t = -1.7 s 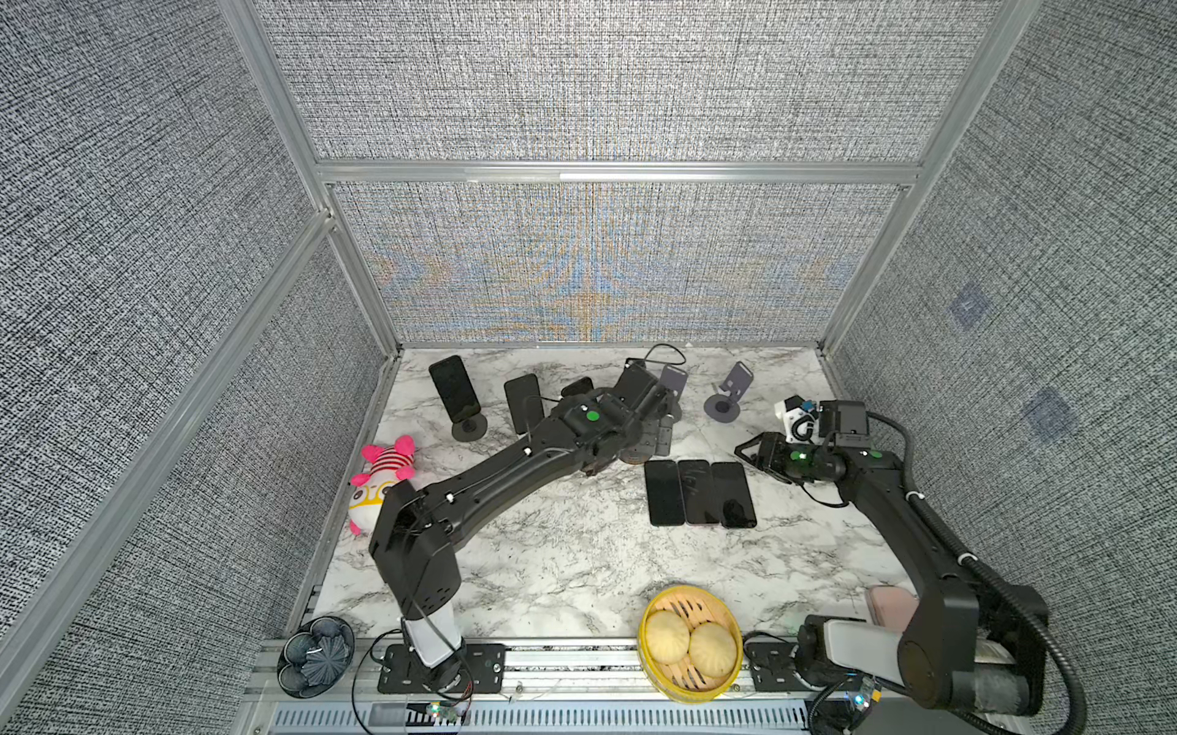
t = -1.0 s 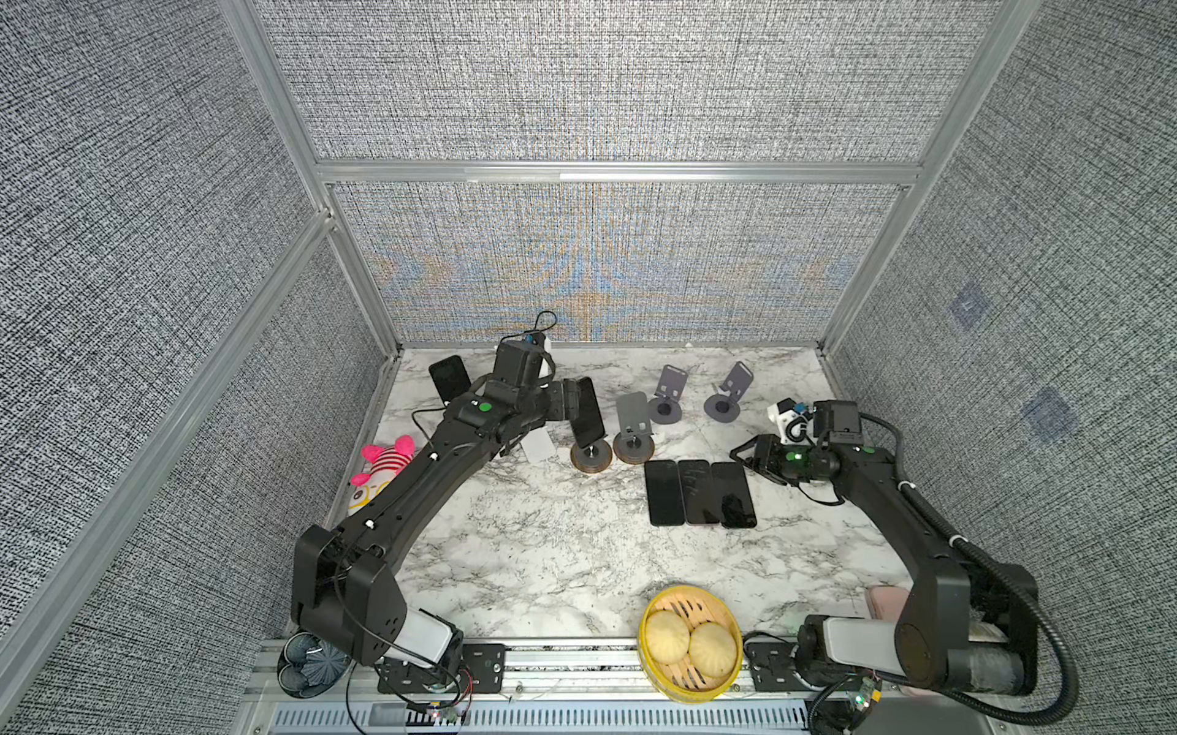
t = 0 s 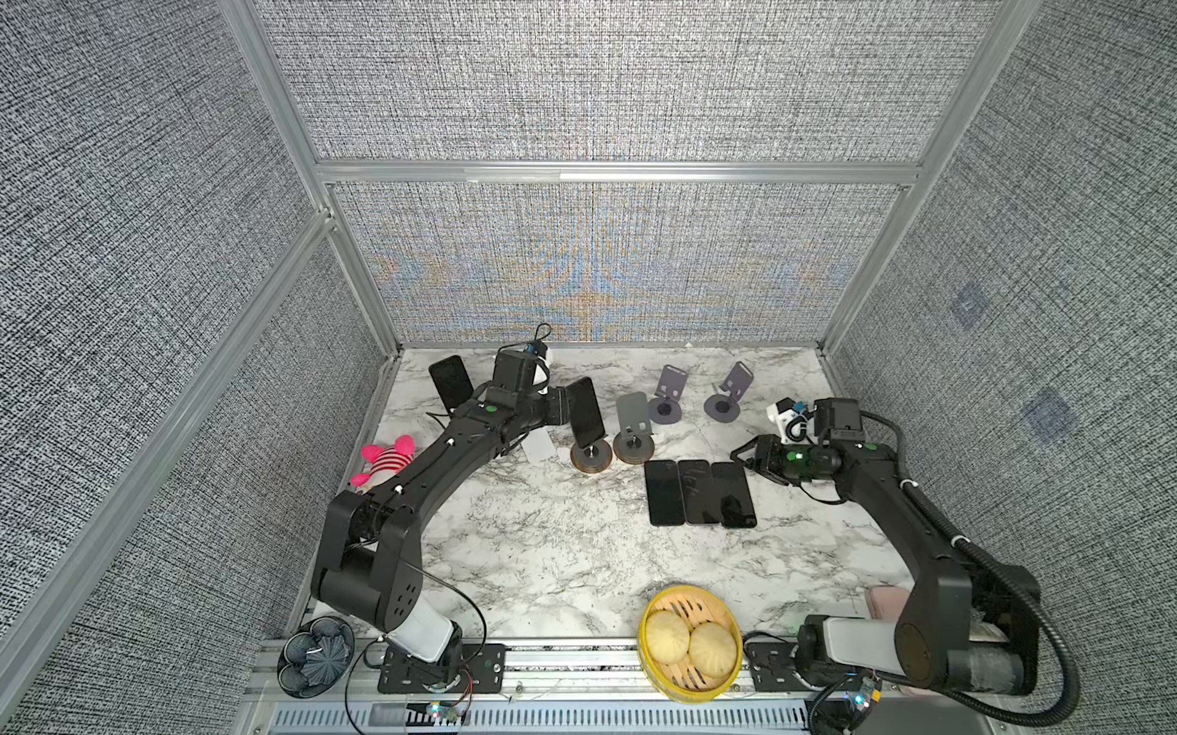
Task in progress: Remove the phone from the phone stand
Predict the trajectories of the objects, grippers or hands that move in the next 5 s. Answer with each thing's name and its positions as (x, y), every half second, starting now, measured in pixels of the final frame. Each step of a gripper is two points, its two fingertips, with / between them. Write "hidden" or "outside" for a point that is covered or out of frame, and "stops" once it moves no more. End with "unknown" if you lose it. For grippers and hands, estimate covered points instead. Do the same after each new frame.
robot's left gripper: (551, 400)/(573, 400) (560, 400)/(576, 400) (570, 398)/(581, 398) (572, 392)/(580, 392) (569, 388)/(578, 388) (554, 393)/(578, 392) (555, 392)/(579, 392) (566, 397)/(580, 397) (570, 395)/(577, 395) stops

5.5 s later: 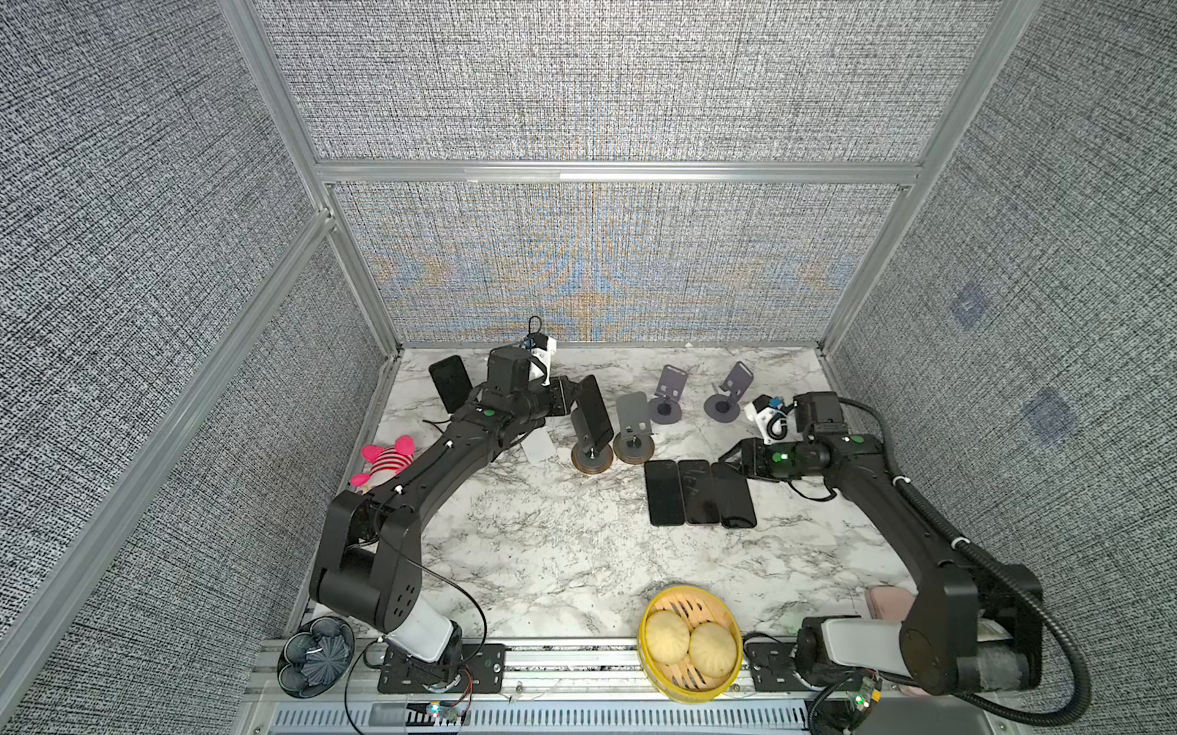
black smartphone: (592, 412) (605, 424) (615, 435) (616, 435) (615, 435) (620, 439) (643, 458) (659, 478) (639, 498) (627, 506) (622, 503)
robot's left gripper: (577, 388)/(580, 387) (589, 398)/(591, 397) (594, 405)/(597, 404) (596, 402)/(599, 402) (595, 402)/(599, 402) (586, 402)/(610, 396) (527, 380)/(554, 371) (486, 402)/(517, 391) (468, 402)/(503, 391) stops
robot's right gripper: (719, 462)/(733, 465) (644, 448)/(670, 437) (607, 446)/(639, 430) (600, 444)/(626, 433) (601, 442)/(624, 433) (603, 442)/(627, 434) (623, 452)/(650, 448) (645, 484)/(677, 485) (622, 500)/(654, 503) (610, 505)/(641, 508) (607, 503)/(638, 505)

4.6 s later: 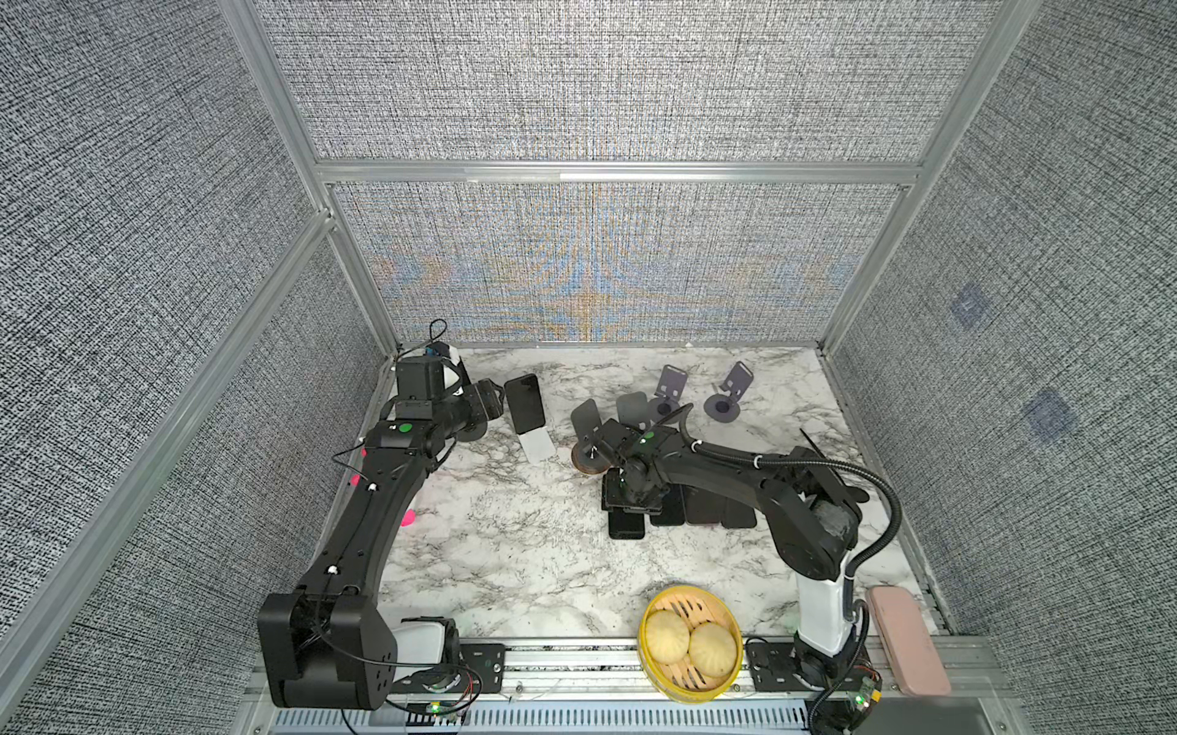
robot's right gripper: (610, 506)/(640, 509) (606, 502)/(636, 504) (612, 502)/(643, 503) (612, 499)/(642, 500) (613, 500)/(643, 500) (613, 499)/(644, 499) (611, 498)/(647, 497) (596, 494)/(621, 492) (592, 503)/(604, 502) (599, 505)/(611, 504) (603, 504)/(615, 503)

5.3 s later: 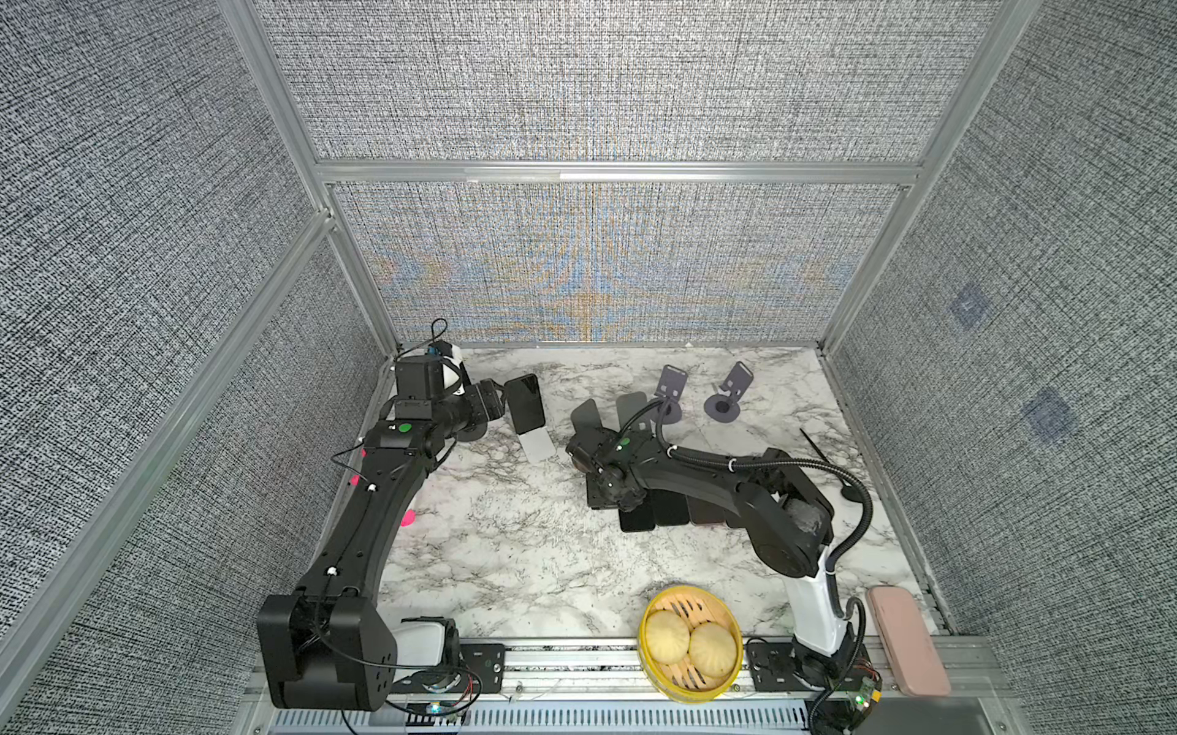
robot's left gripper: (471, 401)/(505, 391) (469, 401)/(504, 391) (484, 406)/(531, 400) (502, 390)/(547, 384) (500, 388)/(545, 378) (496, 394)/(539, 383) (493, 396)/(533, 385) stops
robot's right gripper: (600, 499)/(619, 498) (586, 481)/(630, 475) (638, 451)/(686, 443) (671, 462)/(718, 460) (677, 469)/(724, 463) (676, 472)/(721, 465) stops

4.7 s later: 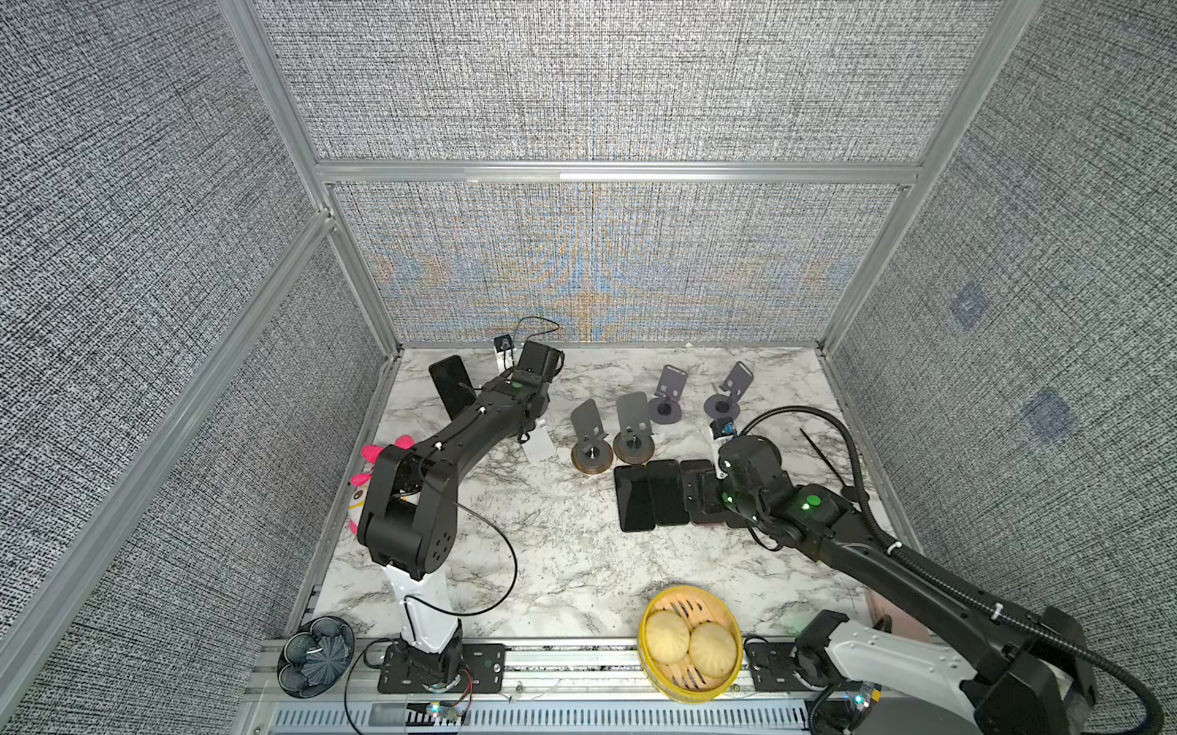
black smartphone: hidden hidden hidden hidden (520, 408) (520, 408) (519, 407) (519, 410) (521, 426) (549, 450) (576, 452)
robot's left gripper: (492, 395)/(526, 386) (492, 399)/(530, 389) (493, 396)/(536, 387) (492, 396)/(535, 388) (494, 393)/(534, 386) (497, 391)/(531, 386) (497, 391)/(529, 387) (499, 385)/(532, 381) (494, 407)/(529, 403) (534, 429)/(566, 424) (561, 428)/(588, 419)
robot's right gripper: (679, 479)/(725, 471) (679, 479)/(725, 471) (679, 479)/(725, 472) (679, 480)/(724, 472) (677, 479)/(722, 472) (673, 479)/(718, 471) (672, 478)/(717, 470) (671, 476)/(716, 468) (657, 480)/(697, 468) (613, 483)/(635, 471) (591, 477)/(609, 467)

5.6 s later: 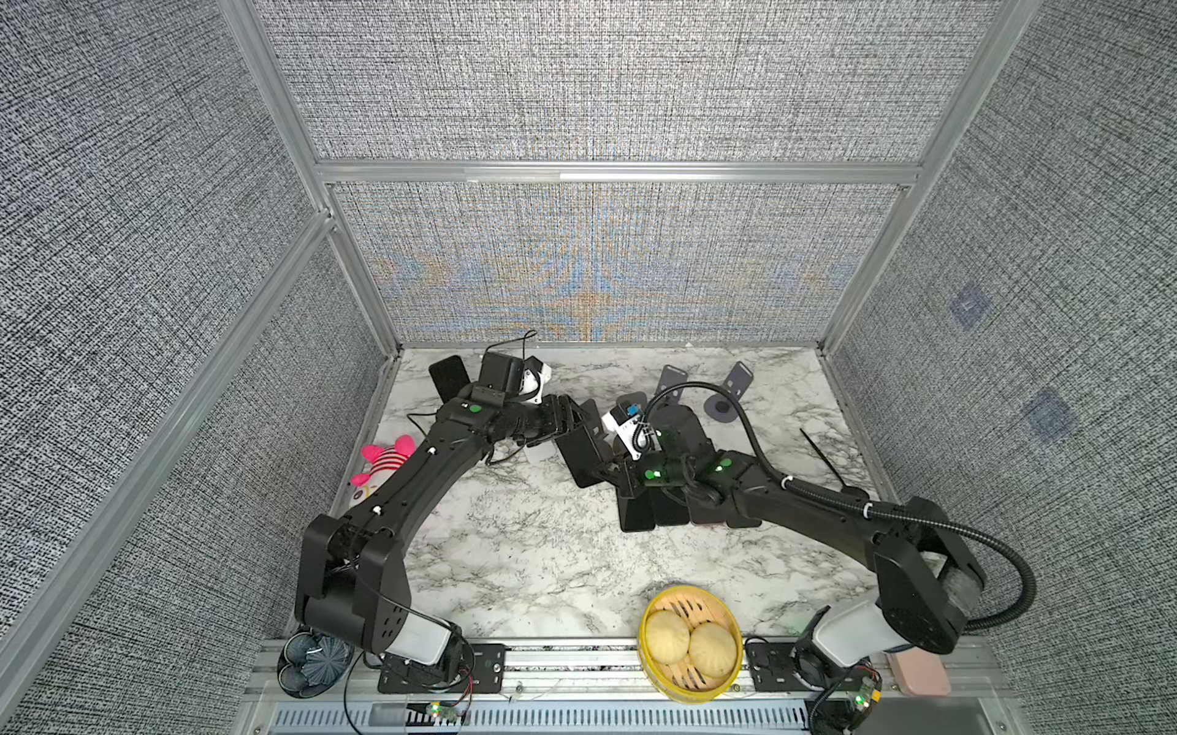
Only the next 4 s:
black smartphone: (581, 450) (583, 443) (581, 432) (578, 435) (577, 457) (582, 500) (593, 498) stops
robot's left gripper: (563, 428)/(589, 418) (563, 445)/(596, 425) (565, 439)/(596, 418) (568, 433)/(589, 421) (547, 454)/(576, 440) (567, 490)/(602, 484) (580, 492)/(612, 489) stops
robot's right gripper: (594, 470)/(596, 469) (593, 465)/(595, 464) (591, 457)/(592, 457) (588, 455)/(589, 455) (609, 458)/(631, 451) (685, 458)/(710, 459) (705, 469)/(730, 471) (711, 472)/(737, 475) (714, 472)/(740, 475)

